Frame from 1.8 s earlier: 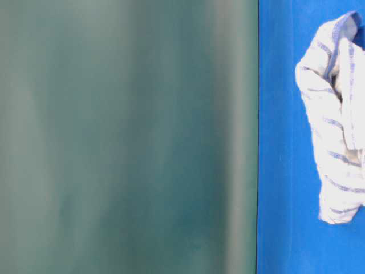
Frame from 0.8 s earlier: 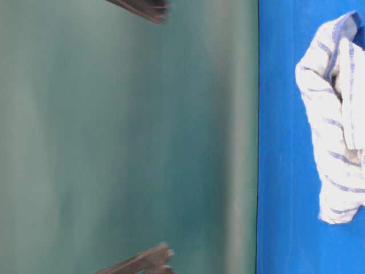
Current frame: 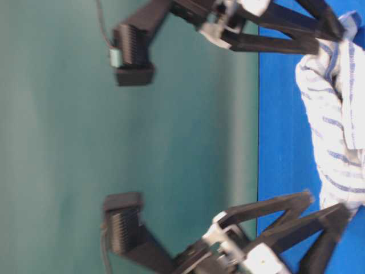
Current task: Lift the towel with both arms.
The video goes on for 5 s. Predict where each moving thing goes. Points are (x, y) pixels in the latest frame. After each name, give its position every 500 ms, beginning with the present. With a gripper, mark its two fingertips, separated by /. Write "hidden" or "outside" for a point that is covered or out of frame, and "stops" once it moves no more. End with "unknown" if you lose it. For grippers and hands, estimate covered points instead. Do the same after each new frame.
white towel with blue stripes: (339, 114) (339, 114) (336, 113) (279, 116) (188, 129) (118, 140) (180, 146) (339, 167) stops
left gripper: (311, 197)/(348, 211) (352, 181)/(364, 197) (356, 182)/(363, 180) (262, 211)/(264, 214) (166, 218)/(170, 221) (89, 223)/(93, 228) (88, 221)/(91, 231) (115, 222)/(115, 246) (221, 220)/(240, 246) (329, 207)/(340, 237) (364, 197)/(364, 220)
right gripper: (317, 49)/(342, 36) (346, 61)/(364, 52) (352, 69)/(361, 66) (239, 71)/(243, 68) (151, 79)/(155, 75) (81, 85)/(86, 80) (83, 81)/(88, 74) (103, 72)/(110, 62) (216, 60)/(236, 44) (329, 60)/(339, 41) (364, 67)/(364, 52)

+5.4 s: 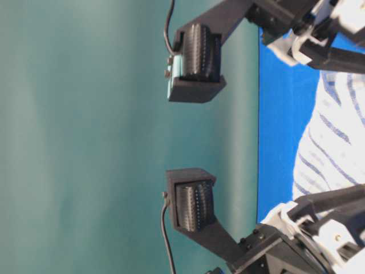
white towel with blue stripes: (338, 167) (327, 156) (244, 160) (161, 160) (150, 146) (197, 137) (315, 107) (338, 102) stops
left gripper: (364, 190)/(364, 200) (329, 202)/(331, 206) (180, 221)/(185, 226) (55, 231)/(62, 239) outside outside (17, 230)/(22, 235) (122, 221)/(128, 233) (253, 209)/(259, 230) (360, 198)/(364, 224) (364, 190)/(364, 199)
right gripper: (364, 71)/(364, 63) (322, 70)/(325, 66) (168, 68)/(173, 64) (42, 70)/(47, 65) outside outside outside outside outside (349, 62)/(364, 49) (361, 65)/(364, 60)

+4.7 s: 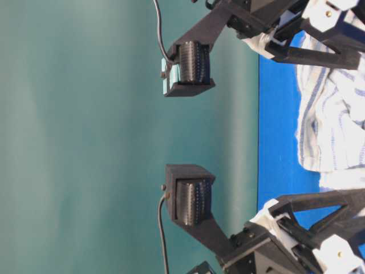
white towel with blue stripes: (338, 102) (337, 103) (313, 118) (230, 128) (131, 134) (98, 135) (105, 135) (336, 144) stops
left gripper: (364, 195)/(364, 215) (363, 186)/(364, 188) (316, 204)/(318, 208) (185, 217)/(189, 221) (58, 223)/(61, 228) (22, 226)/(27, 231) (12, 230)/(18, 235) (19, 231)/(24, 239) (143, 224)/(147, 251) (284, 218)/(315, 243) (336, 213)/(347, 241)
right gripper: (359, 63)/(364, 53) (361, 67)/(363, 65) (303, 74)/(307, 70) (179, 75)/(184, 71) (53, 87)/(58, 83) (11, 95)/(17, 90) (11, 96)/(16, 90) (10, 96)/(17, 88) (104, 84)/(112, 78) (275, 67)/(304, 58) (332, 76)/(343, 65)

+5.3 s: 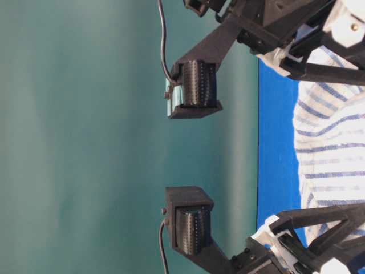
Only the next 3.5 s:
white towel with blue stripes: (336, 144) (337, 144) (313, 140) (230, 157) (172, 155) (200, 146) (261, 146) (322, 146)
left gripper: (364, 210)/(364, 240) (364, 208)/(364, 218) (299, 225)/(301, 230) (142, 247)/(146, 253) (31, 244)/(35, 250) outside outside outside
right gripper: (364, 81)/(364, 68) (364, 84)/(364, 78) (290, 80)/(293, 75) (137, 69)/(142, 64) outside outside outside outside

